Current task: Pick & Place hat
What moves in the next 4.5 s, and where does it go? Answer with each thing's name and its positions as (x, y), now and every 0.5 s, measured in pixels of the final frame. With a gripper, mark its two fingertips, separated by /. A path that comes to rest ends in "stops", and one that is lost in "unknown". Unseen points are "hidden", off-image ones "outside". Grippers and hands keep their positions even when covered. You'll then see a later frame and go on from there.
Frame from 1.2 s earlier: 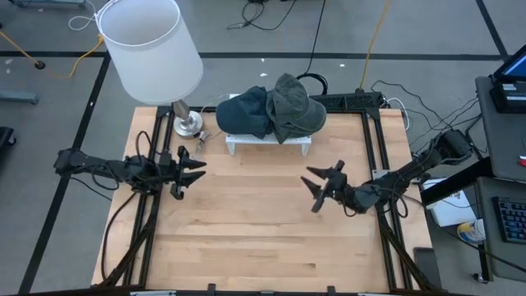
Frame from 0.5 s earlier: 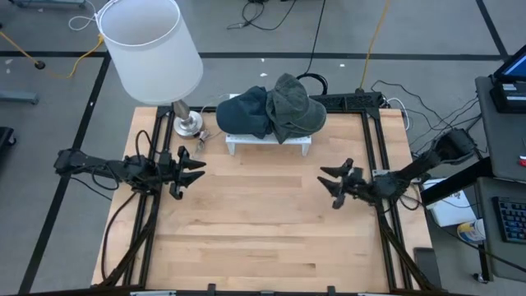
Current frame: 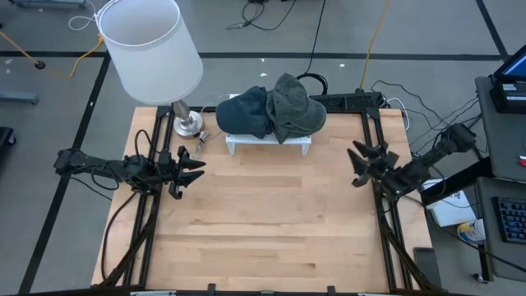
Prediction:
robot's right gripper: (344, 152)/(349, 145) (337, 183)/(335, 175) (325, 183)/(324, 174) (323, 167)/(326, 159) stops

